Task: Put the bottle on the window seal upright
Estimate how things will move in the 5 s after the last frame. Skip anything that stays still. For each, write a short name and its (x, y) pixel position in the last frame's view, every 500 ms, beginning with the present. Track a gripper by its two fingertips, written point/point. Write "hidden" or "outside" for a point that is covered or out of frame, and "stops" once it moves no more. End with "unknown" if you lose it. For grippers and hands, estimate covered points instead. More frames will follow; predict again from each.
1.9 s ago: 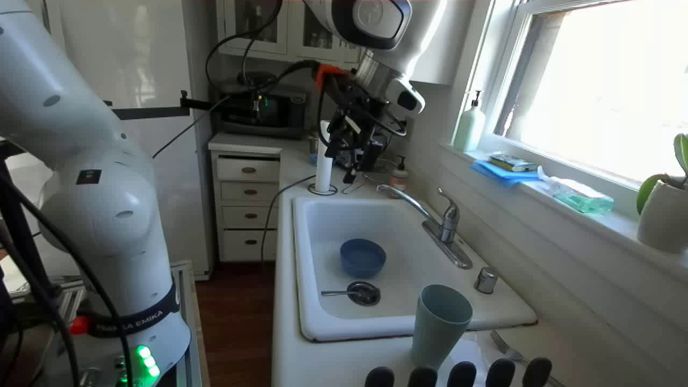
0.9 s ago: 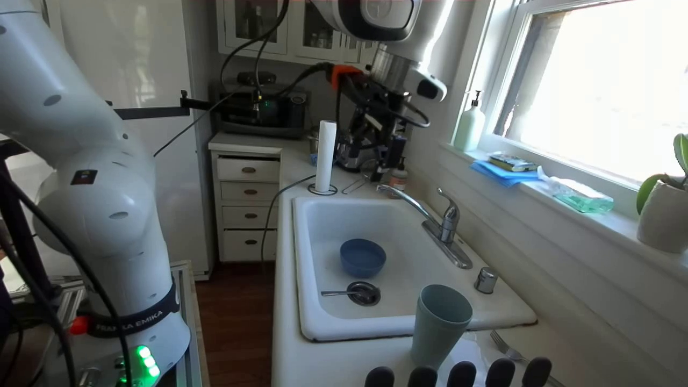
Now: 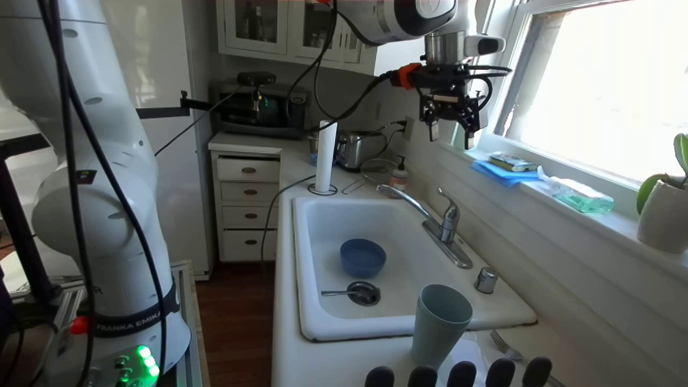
gripper: (469, 148)/(437, 141) (467, 153)/(438, 145) (482, 169)/(465, 156) (515, 164)/(506, 150) (525, 165)/(515, 151) (531, 171)/(520, 157) (543, 170)/(530, 154) (544, 171)/(532, 157) (547, 172)/(542, 167) (549, 171)/(545, 167) (551, 174)/(538, 161)

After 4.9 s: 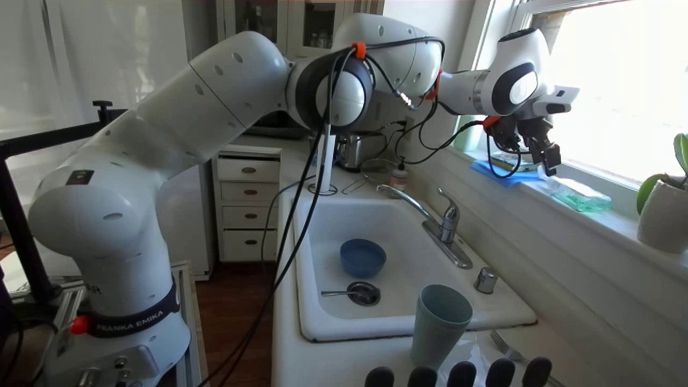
clear pump bottle of green soap: (576, 195) (575, 195) (573, 192) (578, 191) (585, 180) (585, 174) (586, 168) (573, 166) (569, 163) (573, 164) (573, 170)
gripper: (551, 173)/(539, 162) (546, 174)/(535, 164) (540, 172)/(538, 170) (547, 166)/(546, 165) (562, 147)/(561, 146) (575, 129)/(574, 128) (577, 126)/(577, 124) (576, 118)/(576, 116) (575, 112)/(576, 110) (584, 117)/(584, 115) (588, 124)/(588, 122)

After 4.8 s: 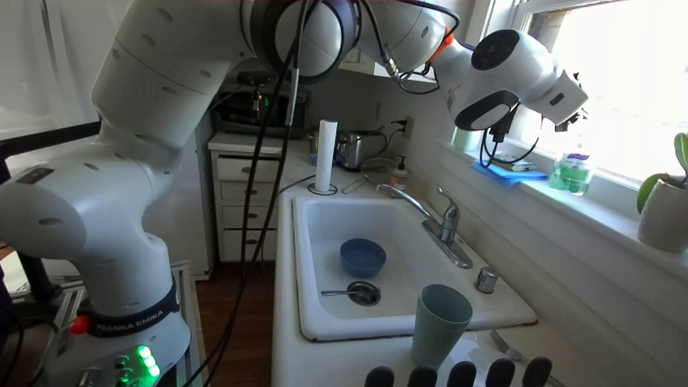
clear pump bottle of green soap: (572, 169) (576, 171) (580, 174) (583, 176) (586, 174) (580, 177) (579, 177) stops
gripper: (583, 117)/(584, 115) (596, 127)/(597, 125) (602, 123)/(603, 121) (608, 118)/(609, 116) (608, 120)/(609, 117) (606, 126)/(616, 100) (606, 123)/(622, 79) (601, 130)/(620, 87) (583, 142)/(604, 103) (580, 146)/(599, 107) (576, 143)/(594, 105)

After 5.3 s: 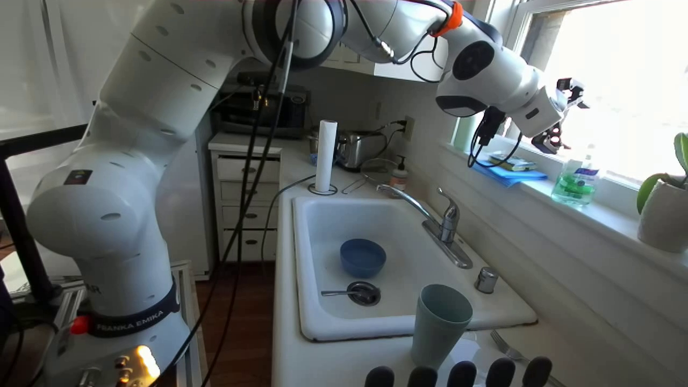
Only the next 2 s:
gripper: (568, 146)/(585, 109) (565, 153)/(577, 117) (571, 130)/(577, 97) (588, 111)/(585, 83) (619, 109)/(604, 87)

